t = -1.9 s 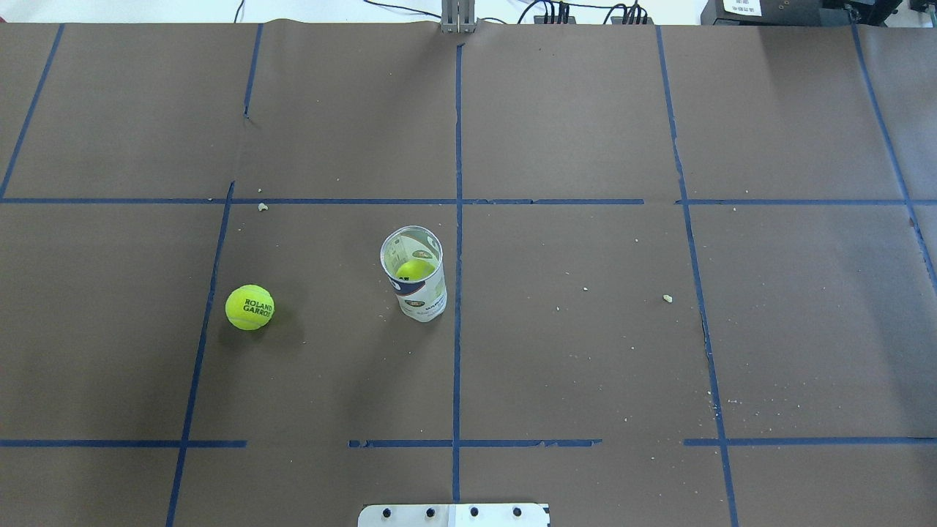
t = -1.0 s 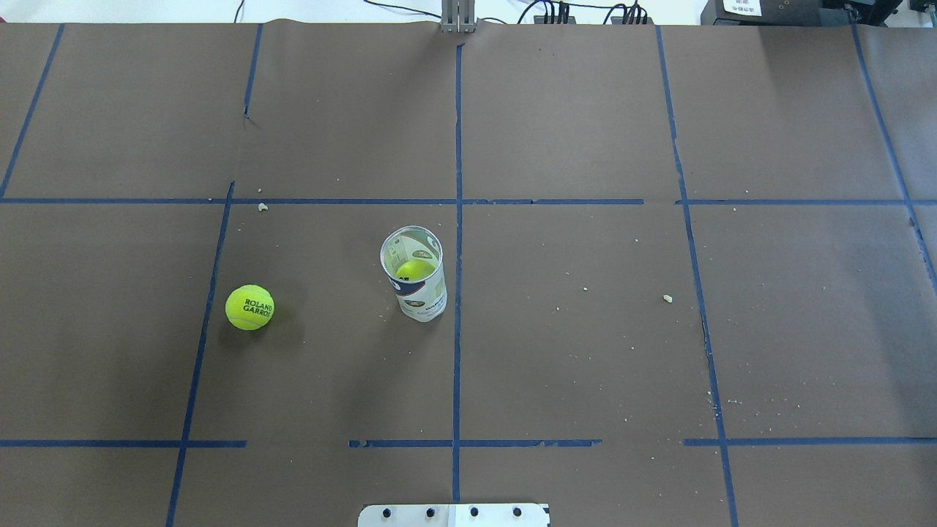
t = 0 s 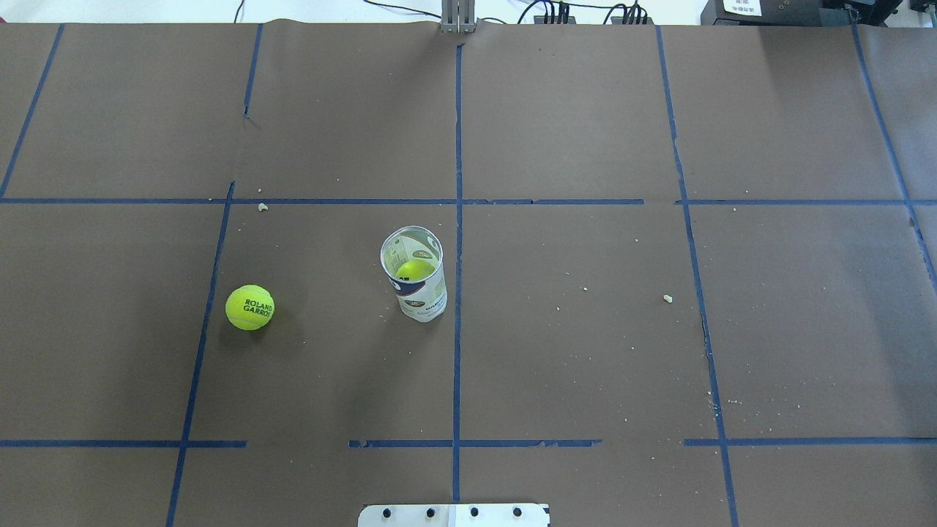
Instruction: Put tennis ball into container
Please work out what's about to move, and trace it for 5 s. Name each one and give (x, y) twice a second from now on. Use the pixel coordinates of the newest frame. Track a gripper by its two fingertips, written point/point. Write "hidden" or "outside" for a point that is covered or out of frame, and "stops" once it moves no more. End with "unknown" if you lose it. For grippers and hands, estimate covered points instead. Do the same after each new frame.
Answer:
yellow tennis ball: (249, 307) (249, 307) (249, 307) (249, 307) (249, 307) (249, 304) (250, 298) (251, 289) (260, 234) (321, 215) (378, 226)
robot's left gripper: outside outside/(49, 167) (107, 207)/(164, 208) (190, 264)/(246, 261) (215, 294)/(270, 291) (224, 302)/(278, 300) (234, 308)/(279, 305) (232, 289)/(272, 286) (226, 230)/(272, 224) (294, 210)/(345, 200) (364, 233)/(414, 220)

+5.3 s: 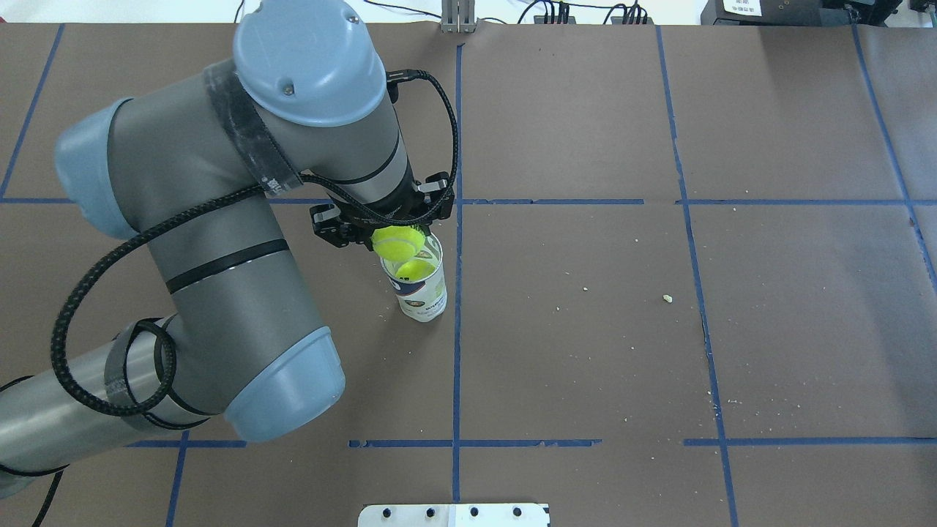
yellow tennis ball: (398, 237) (410, 257) stops
robot's left gripper: (373, 241)/(422, 229) (370, 247)/(432, 232) (358, 244)/(430, 229) (265, 168)/(337, 173) (64, 82)/(132, 105) outside outside outside outside outside outside

